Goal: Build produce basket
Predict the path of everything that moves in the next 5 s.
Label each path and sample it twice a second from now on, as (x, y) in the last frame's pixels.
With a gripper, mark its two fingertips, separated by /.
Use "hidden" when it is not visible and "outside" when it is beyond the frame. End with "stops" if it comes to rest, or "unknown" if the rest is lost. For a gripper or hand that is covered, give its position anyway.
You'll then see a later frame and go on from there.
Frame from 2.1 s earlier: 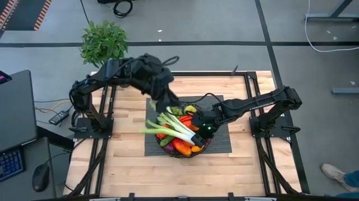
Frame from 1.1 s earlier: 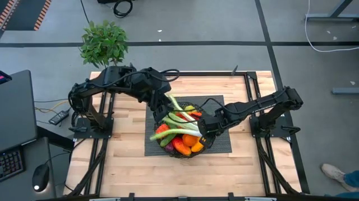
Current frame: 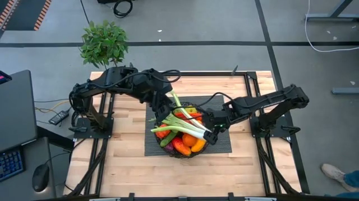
robot's left gripper: (172, 103)/(175, 109) (178, 99)/(180, 106) (176, 101)/(177, 108) (177, 111)/(177, 113) (170, 109)/(170, 109) (158, 108)/(158, 108) (142, 103)/(142, 103) (139, 107)/(139, 107) (137, 113)/(137, 114) stops
robot's right gripper: (205, 139)/(213, 128) (203, 134)/(211, 124) (209, 122)/(215, 114) (221, 122)/(222, 119) (227, 116)/(227, 116) (224, 118)/(224, 118) (224, 110)/(224, 110) (226, 108)/(226, 107) (223, 105)/(223, 105) stops

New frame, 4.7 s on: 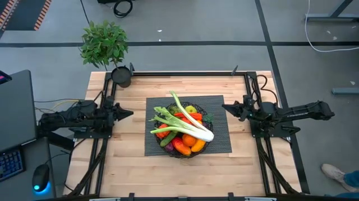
robot's left gripper: (134, 114)/(134, 114) (134, 115)/(134, 115) (135, 106)/(135, 106) (136, 100)/(136, 101) (138, 105)/(138, 106) (140, 115)/(140, 117) stops
robot's right gripper: (222, 105)/(222, 105) (221, 108)/(221, 108) (219, 112)/(219, 111) (219, 112)/(219, 112) stops

